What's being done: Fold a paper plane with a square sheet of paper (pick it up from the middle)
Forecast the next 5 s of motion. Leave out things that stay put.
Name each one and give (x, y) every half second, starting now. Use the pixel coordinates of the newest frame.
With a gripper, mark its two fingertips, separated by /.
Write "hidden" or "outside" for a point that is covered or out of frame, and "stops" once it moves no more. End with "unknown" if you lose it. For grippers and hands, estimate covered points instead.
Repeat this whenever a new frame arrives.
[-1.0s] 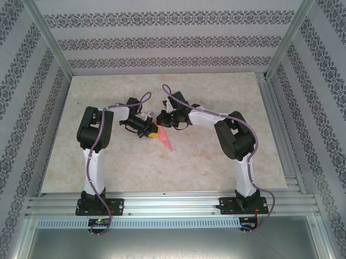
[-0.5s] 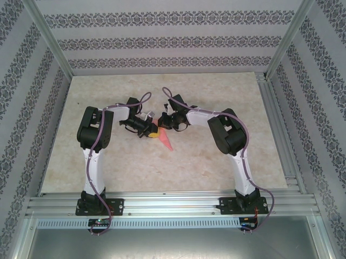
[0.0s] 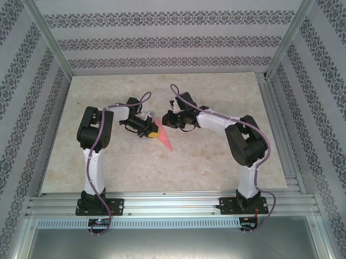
robot's left gripper: (159, 135)/(160, 134) (159, 135)/(160, 134) (153, 129)/(157, 126) (163, 122)/(163, 122) (164, 128)/(164, 127) (165, 127)/(165, 127) (167, 124)/(168, 123) (166, 114)/(167, 113) (161, 106)/(163, 105) (157, 104)/(159, 103) (158, 117)/(161, 115)
robot's right gripper: (162, 124)/(163, 124) (164, 143)/(165, 143) (164, 143)/(164, 143) (163, 143)/(164, 143) (163, 143)/(163, 143) (163, 143)/(163, 143) (163, 141)/(163, 141) (164, 141)/(164, 141) (165, 142)/(165, 142) (168, 145)/(168, 145) (170, 142)/(174, 143)

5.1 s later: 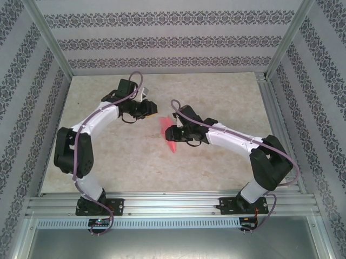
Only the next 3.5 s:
pink paper plane: (168, 132) (168, 133) (171, 133) (183, 127) (193, 119) stops
robot's left gripper: (154, 114)/(158, 112) (126, 120)/(129, 116) (124, 119)/(128, 115) (125, 118)/(130, 114) (127, 117)/(131, 112) (108, 112)/(123, 103) (98, 124)/(117, 120) (99, 117)/(118, 116)
robot's right gripper: (167, 137)/(173, 138) (162, 141)/(170, 138) (169, 142)/(173, 141) (186, 133)/(186, 133) (193, 129)/(193, 129) (200, 102)/(217, 102) (240, 127)/(259, 132) (233, 115)/(252, 119)

